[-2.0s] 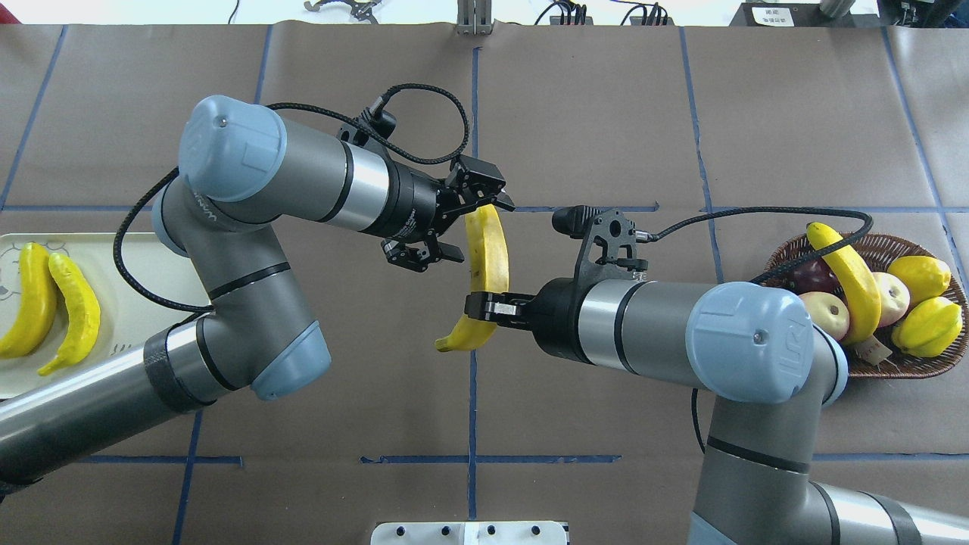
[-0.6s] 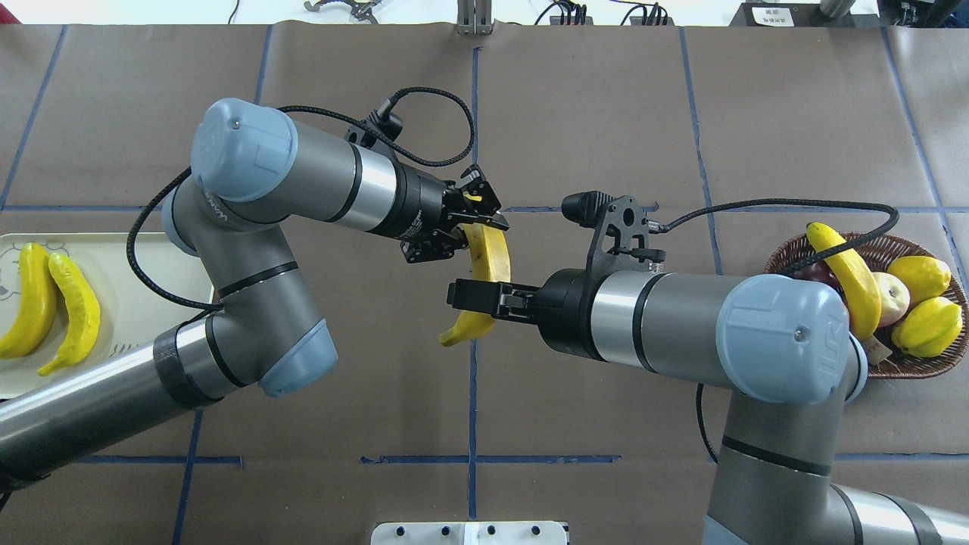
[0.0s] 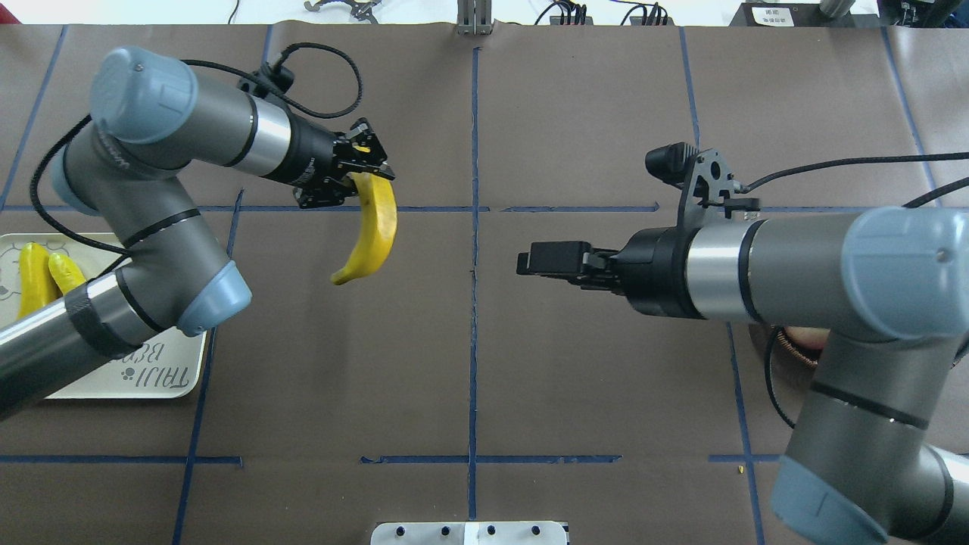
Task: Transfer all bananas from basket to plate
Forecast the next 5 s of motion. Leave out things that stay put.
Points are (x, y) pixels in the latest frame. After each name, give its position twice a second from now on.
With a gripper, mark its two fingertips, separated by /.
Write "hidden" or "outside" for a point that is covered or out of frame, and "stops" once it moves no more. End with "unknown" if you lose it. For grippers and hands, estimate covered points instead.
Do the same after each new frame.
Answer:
yellow banana: (372, 227) (203, 234) (106, 279) (118, 290) (126, 298) stops
yellow banana: hidden (852, 280) (852, 280) (852, 280) (852, 280) (852, 280) (852, 280) (852, 280) (853, 280) (869, 267) (884, 222)
robot's left gripper: (378, 190)/(392, 175) (206, 197)/(222, 187) (118, 239)/(136, 232) (110, 262)/(145, 251) (113, 266)/(167, 250) (138, 261)/(192, 244) (174, 244)/(230, 224) (183, 244)/(239, 222) (186, 244)/(242, 222) (196, 244)/(252, 223) (210, 240)/(265, 220)
robot's right gripper: (522, 262)/(580, 277) (639, 215)/(694, 230) (660, 217)/(716, 228) (663, 216)/(719, 227) (702, 218)/(759, 226) (771, 247)/(828, 245) (822, 277)/(878, 264) (833, 289)/(889, 277) (841, 291)/(874, 284) (864, 279)/(885, 275) (877, 224)/(897, 225)

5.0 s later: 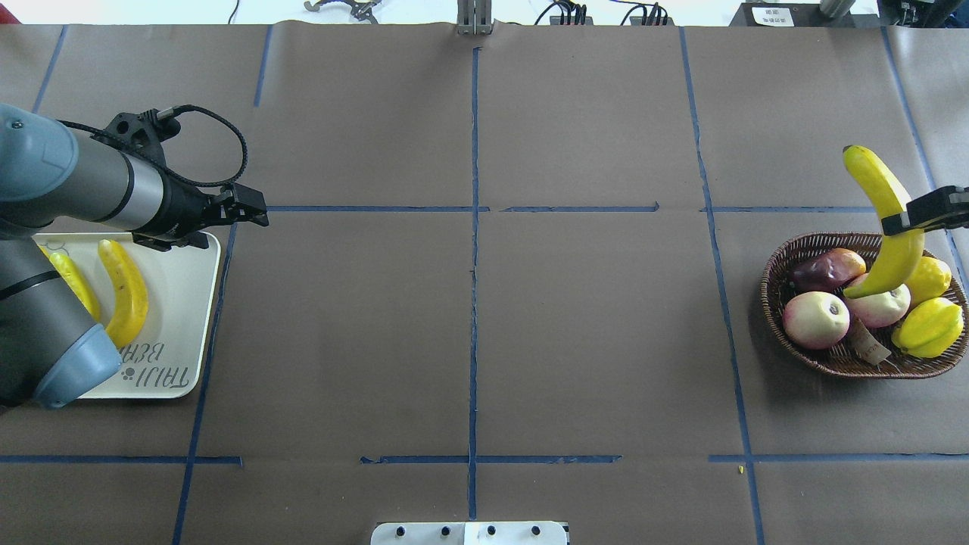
yellow banana: (893, 223) (727, 205) (589, 235) (529, 273) (512, 287) (509, 292) (506, 297) (495, 286) (440, 253) (295, 256) (243, 268)
robot's left gripper: (209, 241)/(264, 220) (252, 229)/(306, 204) (335, 218)/(382, 183) (419, 234)/(468, 198) (469, 248)/(520, 215) (482, 266)/(534, 236) (510, 260)/(527, 250) (507, 256)/(524, 246) (444, 215)/(460, 204) (294, 219)/(310, 209) (192, 260)/(210, 253)
robot's right gripper: (881, 228)/(900, 229) (724, 182)/(743, 189) (573, 243)/(593, 249) (515, 287)/(536, 291) (498, 299)/(520, 302) (496, 299)/(518, 302) (495, 299)/(517, 302) (482, 289)/(534, 298) (515, 292)/(571, 302) (632, 247)/(686, 259) (702, 212)/(757, 220)

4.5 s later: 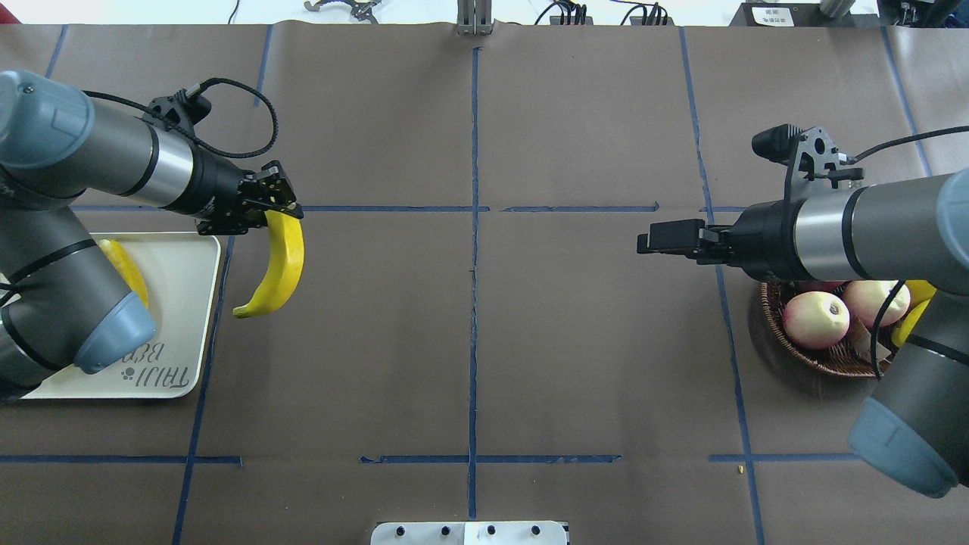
yellow banana: (282, 256) (239, 270) (196, 284) (160, 295) stops
robot's left gripper: (285, 223)/(301, 213) (184, 262)/(202, 256) (143, 268)/(169, 261) (118, 262)/(176, 247) (90, 236)/(151, 231) outside/(0, 187) outside outside outside stops
robot's right gripper: (640, 244)/(695, 255) (707, 209)/(762, 217) (741, 191)/(795, 197) (794, 176)/(849, 175) (908, 167)/(963, 151) outside outside outside outside outside outside

